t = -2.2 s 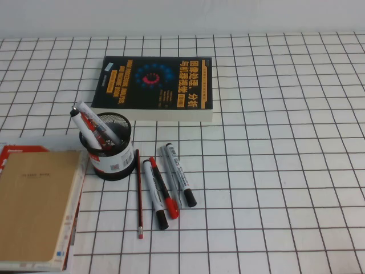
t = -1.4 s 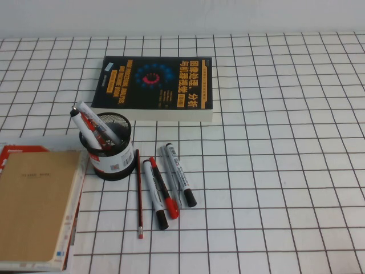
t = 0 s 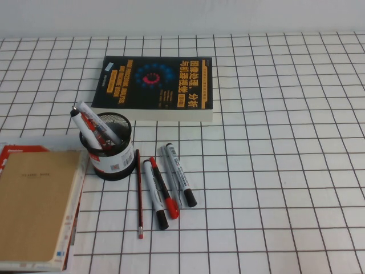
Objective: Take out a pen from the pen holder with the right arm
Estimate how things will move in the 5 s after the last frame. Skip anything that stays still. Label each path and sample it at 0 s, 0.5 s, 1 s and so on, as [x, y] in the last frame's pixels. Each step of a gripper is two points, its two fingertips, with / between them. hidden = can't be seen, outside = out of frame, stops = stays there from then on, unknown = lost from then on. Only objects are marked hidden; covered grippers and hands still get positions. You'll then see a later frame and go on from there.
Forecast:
silver-white pen: [103, 127] [103, 127] [103, 127] [103, 127] [103, 127] [103, 127] [103, 127] [103, 127] [104, 127] [106, 123] [107, 119]
black robot gripper: outside outside [283, 177]/[281, 165] [166, 169]/[161, 154] [139, 153]/[136, 124] [111, 148]/[111, 116] [88, 148]/[94, 118] [84, 148]/[94, 118] [84, 143]/[95, 116] [85, 135]/[94, 112] [84, 129]/[92, 105]

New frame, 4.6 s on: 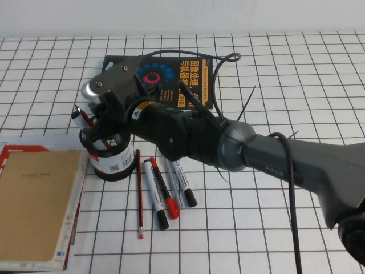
silver-white pen: [107, 122] [107, 119] [108, 115] [109, 112] [140, 135] [171, 159] [195, 176] [190, 171] stops
black robot gripper: [85, 133]/[94, 111] [83, 128]/[92, 103] [82, 122]/[90, 95] [80, 117]/[89, 87] [115, 130]/[115, 106] [150, 144]/[142, 125] [177, 154]/[162, 139] [169, 149]/[158, 134] [219, 172]/[209, 154] [268, 194]/[261, 175] [308, 212]/[302, 192]

